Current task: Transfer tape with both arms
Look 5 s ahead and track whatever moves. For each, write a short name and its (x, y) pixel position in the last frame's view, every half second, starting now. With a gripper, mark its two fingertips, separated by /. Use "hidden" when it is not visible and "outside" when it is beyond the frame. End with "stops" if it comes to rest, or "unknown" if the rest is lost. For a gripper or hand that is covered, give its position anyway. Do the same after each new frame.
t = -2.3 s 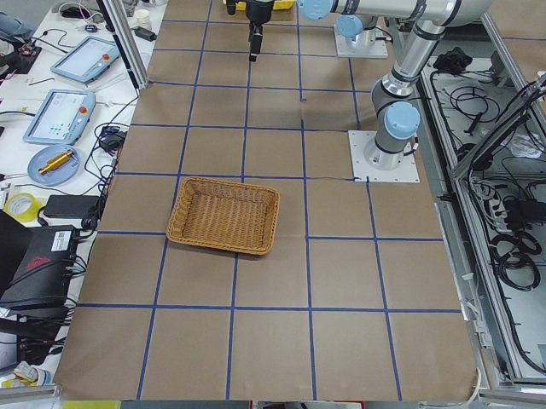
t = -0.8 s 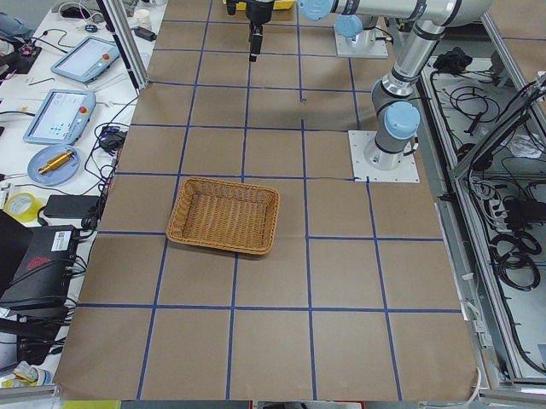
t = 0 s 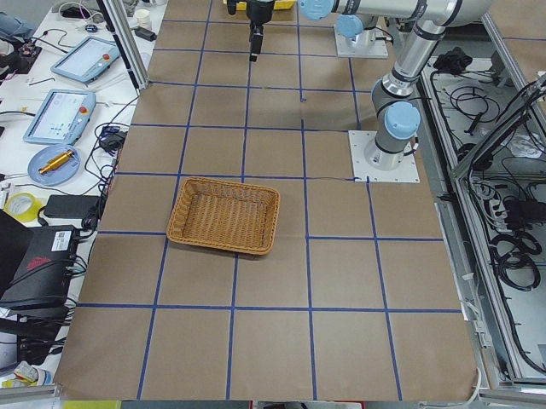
yellow tape roll: hidden hidden (242, 28) (234, 56) (228, 74) (226, 80) stops
robot's left gripper: (253, 62)/(252, 44) (252, 62)/(252, 44) (252, 62)/(252, 44) (252, 62)/(252, 44) (252, 63)/(252, 45) (252, 63)/(251, 45) (244, 65)/(246, 46) (228, 70)/(230, 52) (221, 78)/(221, 61) (220, 89)/(219, 73) (223, 95)/(222, 82)
robot's right gripper: outside outside (239, 34)/(242, 32) (225, 66)/(227, 64) (222, 85)/(225, 83) (220, 88)/(223, 86) (219, 77)/(229, 69) (231, 29)/(239, 18) (259, 0)/outside outside outside

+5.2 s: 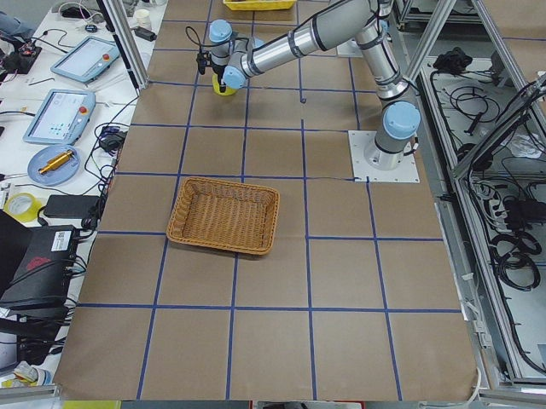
yellow tape roll: (225, 83) (222, 104) (220, 126) (219, 151) (223, 188) (225, 211) stops
robot's left gripper: (223, 93)/(223, 83) (219, 93)/(218, 89) (208, 108)/(209, 104) (214, 170)/(216, 165) (216, 222)/(220, 217) (215, 224)/(219, 218) (210, 209)/(219, 194) (217, 118)/(225, 103) (245, 63)/(250, 48) (265, 54)/(266, 38) (262, 54)/(263, 37)

